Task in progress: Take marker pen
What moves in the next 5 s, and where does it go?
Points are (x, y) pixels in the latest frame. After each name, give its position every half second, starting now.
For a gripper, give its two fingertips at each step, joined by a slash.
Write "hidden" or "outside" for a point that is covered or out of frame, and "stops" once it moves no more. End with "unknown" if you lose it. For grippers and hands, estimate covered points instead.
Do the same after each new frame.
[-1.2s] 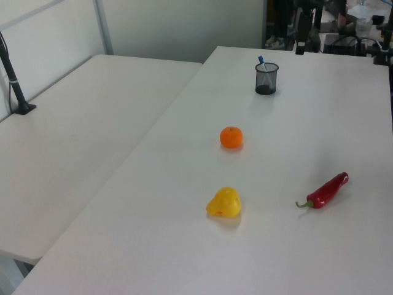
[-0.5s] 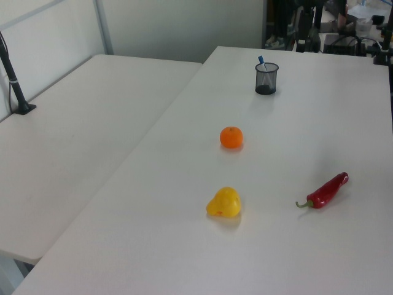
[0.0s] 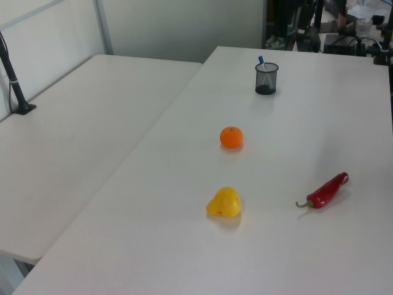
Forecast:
blue and white marker pen: (266, 74) (266, 74) (266, 74) (266, 74) (266, 74) (266, 74) (266, 74) (266, 74) (268, 72) (269, 64) (268, 50)
gripper: (304, 30)/(299, 40) (294, 17)/(286, 27) (292, 13)/(280, 22) (283, 20)/(273, 27) (275, 31)/(265, 38) (275, 45)/(265, 52) (275, 51)/(264, 57) (271, 51)/(261, 57) (266, 54)/(260, 58) (263, 55)/(260, 57) (261, 33)/(258, 35)

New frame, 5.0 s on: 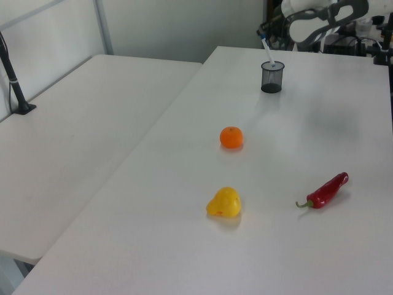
blue and white marker pen: (268, 50) (269, 27) (277, 34) (289, 68) (297, 110) (290, 142) (280, 162) (273, 169) (274, 167) (273, 169) (273, 171)
gripper: (262, 32)/(258, 34) (264, 2)/(261, 3) (265, 9)/(262, 10) (271, 54)/(269, 56) (273, 105)/(272, 107) (265, 140)/(264, 142) (260, 148)/(259, 152) (260, 131)/(254, 143) (280, 79)/(272, 88) (309, 39)/(300, 46) (302, 33)/(294, 41)

